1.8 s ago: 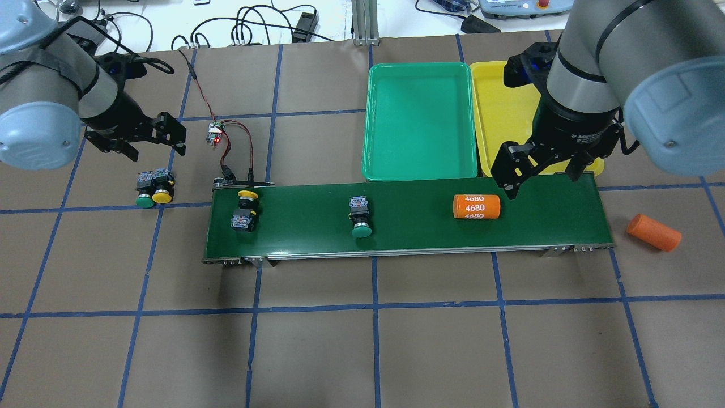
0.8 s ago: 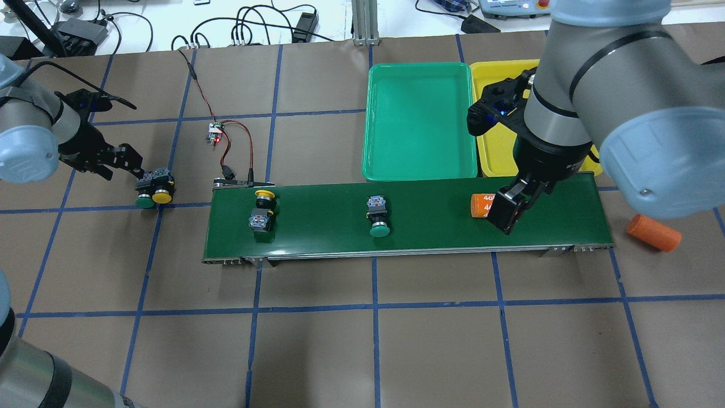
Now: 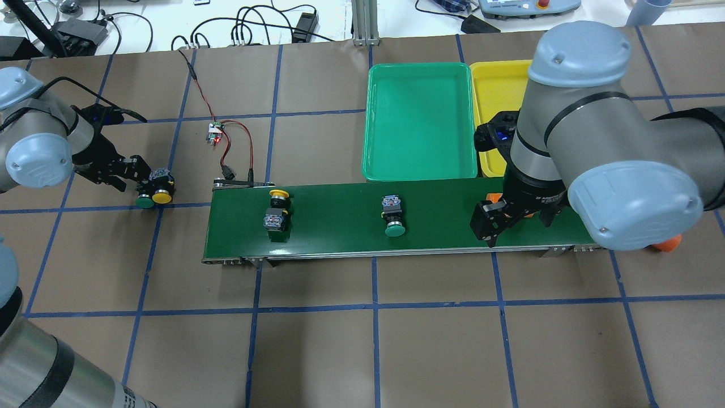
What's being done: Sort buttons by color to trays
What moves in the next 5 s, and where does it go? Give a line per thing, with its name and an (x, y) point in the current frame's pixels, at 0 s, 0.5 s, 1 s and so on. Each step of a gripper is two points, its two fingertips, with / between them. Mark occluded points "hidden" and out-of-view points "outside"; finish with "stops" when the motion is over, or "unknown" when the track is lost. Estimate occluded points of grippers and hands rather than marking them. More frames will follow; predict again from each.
green push button: (393, 215) (402, 215) (411, 214) (420, 214) (428, 213) (437, 213) (446, 213) (455, 213) (465, 214) (471, 209) hidden
yellow push button: (278, 211) (286, 210) (294, 210) (304, 210) (312, 209) (321, 209) (330, 208) (339, 208) (349, 207) (358, 207) (367, 206)
green push button: (145, 189) (144, 189) (143, 189) (139, 186) (146, 170) (179, 181) (218, 202) (222, 209) (229, 213) (238, 212) (248, 212)
orange cylinder marked 4680: (510, 205) (519, 205) (528, 204) hidden hidden hidden hidden hidden (583, 202) hidden (613, 199)
robot's left gripper: (126, 188)/(150, 187) (130, 192)/(154, 190) (133, 194)/(155, 193) (135, 192)/(150, 191) (131, 177)/(147, 176) (185, 178)/(203, 178) (212, 210)/(229, 210) (214, 210)/(231, 211) (207, 213)/(239, 213) (177, 173)/(218, 170) (140, 161)/(180, 154)
robot's right gripper: (490, 243)/(541, 225) (484, 240)/(533, 223) (477, 238)/(525, 222) (459, 240)/(507, 230) (447, 245)/(493, 242) (447, 243)/(494, 239) (442, 242)/(487, 238) (442, 245)/(482, 240) (444, 239)/(483, 234) (460, 232)/(479, 229) (458, 196)/(477, 193)

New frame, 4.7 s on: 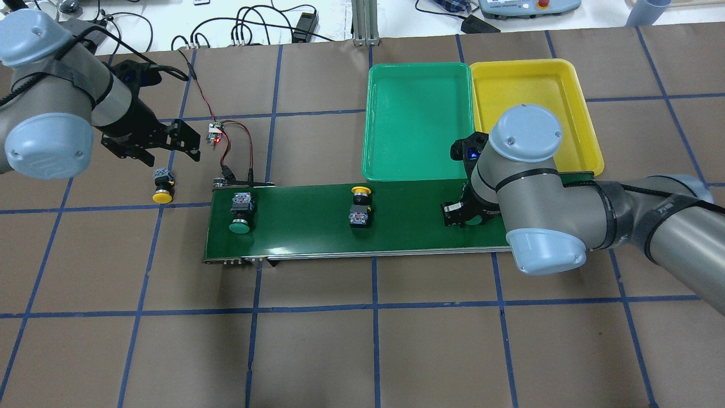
green push button: (471, 206) hidden (450, 129) (444, 156) stops
yellow push button: (360, 206) (370, 206) (379, 206) (387, 205) (396, 205) (406, 205) (416, 204) (426, 203) (436, 201) (459, 168) (500, 131)
green push button: (241, 212) (251, 212) (260, 212) (269, 212) (278, 211) (287, 211) (297, 211) (307, 210) (316, 210) (326, 210) (335, 209)
yellow push button: (163, 186) (163, 186) (163, 186) (162, 186) (160, 186) (154, 176) (174, 176) (193, 188) (209, 205) (221, 207) (231, 206)
orange cylinder marked 4680: hidden (613, 199) (639, 203) (636, 195) (638, 202) (643, 211) hidden hidden hidden (642, 213) (642, 213)
plain orange cylinder: hidden (655, 232) (665, 240) (664, 241) (664, 241) (664, 242) (661, 247) stops
robot's left gripper: (158, 164)/(199, 159) (142, 162)/(181, 156) (140, 172)/(177, 167) (147, 179)/(180, 175) (157, 180)/(175, 178) (150, 170)/(165, 169) (170, 162)/(188, 162) (195, 185)/(212, 185) (208, 199)/(225, 199) (211, 197)/(230, 196) (190, 183)/(231, 181)
robot's right gripper: (460, 224)/(479, 221) (454, 181)/(472, 177) (438, 142)/(459, 138) (431, 141)/(470, 133) (458, 157)/(500, 151) (470, 207)/(514, 203) (446, 219)/(489, 216) (419, 218)/(462, 217) (425, 223)/(455, 222) (445, 202)/(464, 200) (497, 144)/(514, 142)

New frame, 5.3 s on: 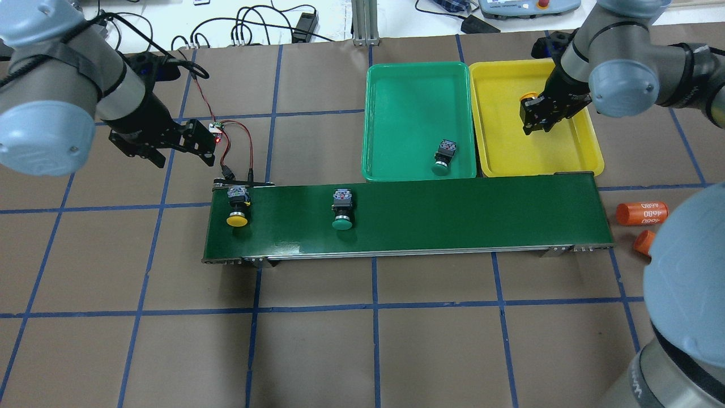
yellow push button: (532, 108) (531, 128) (530, 136) hidden hidden hidden hidden hidden hidden (530, 136) (530, 136)
green push button: (342, 209) (352, 209) (362, 209) (372, 208) (382, 207) (392, 207) (402, 207) (412, 206) (422, 206) (432, 206) (432, 182)
yellow push button: (238, 205) (248, 205) (258, 205) (267, 205) (277, 205) (287, 204) (296, 204) (306, 204) (316, 203) (325, 203) (335, 203)
robot's left gripper: (166, 165)/(211, 163) (104, 155)/(165, 149) (113, 157)/(174, 152) (122, 168)/(182, 164) (142, 167)/(199, 165) (167, 161)/(224, 163) (166, 163)/(223, 165) (166, 163)/(223, 166) (167, 163)/(225, 166) (167, 164)/(225, 167) (170, 171)/(227, 175)
robot's right gripper: (527, 131)/(544, 129) (527, 136)/(564, 131) (502, 159)/(543, 154) (490, 186)/(531, 180) (487, 194)/(528, 188) (485, 204)/(525, 197) (483, 207)/(523, 200) (467, 209)/(509, 205) (442, 209)/(485, 207) (425, 208)/(469, 205) (426, 213)/(460, 211)

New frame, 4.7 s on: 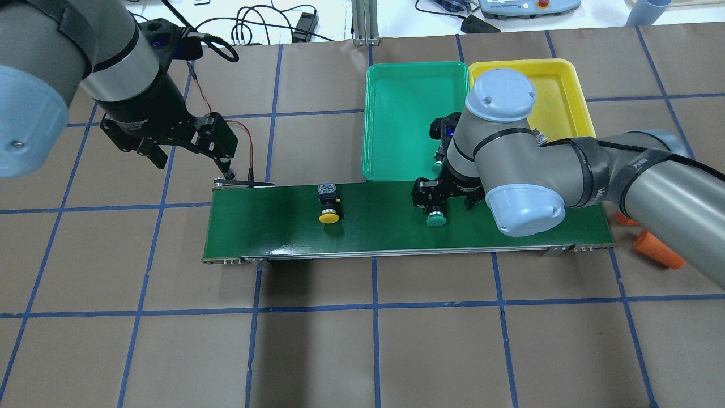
green push button: (435, 206) (431, 170) (428, 135) (421, 102) (414, 114) (411, 125) stops
yellow push button: (328, 203) (339, 202) (349, 202) (358, 202) (367, 201) (377, 201) (386, 201) (396, 201) (408, 199) (418, 199) (426, 196)
robot's left gripper: (168, 165)/(225, 168) (170, 173)/(227, 177) (170, 174)/(227, 178) (170, 174)/(227, 178) (170, 174)/(227, 178) (170, 174)/(226, 178) (170, 174)/(226, 178) (170, 175)/(227, 179) stops
robot's right gripper: (425, 210)/(465, 207) (430, 213)/(455, 211) (427, 169)/(441, 167) (412, 103)/(427, 101) (406, 100)/(442, 97) (434, 134)/(476, 129) (450, 179)/(493, 174) (407, 191)/(452, 189) (396, 195)/(440, 193) (397, 202)/(439, 200) (416, 199)/(436, 197)

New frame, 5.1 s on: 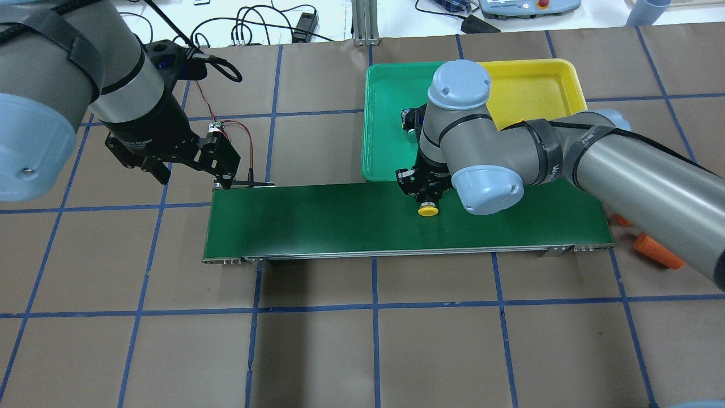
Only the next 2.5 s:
yellow push button: (427, 196) (469, 143) (513, 119) (505, 134) stops
robot's right gripper: (418, 196)/(437, 193) (464, 136)/(482, 135) (504, 119)/(522, 116) (506, 113)/(543, 107) (503, 109)/(554, 103) (473, 130)/(530, 120)

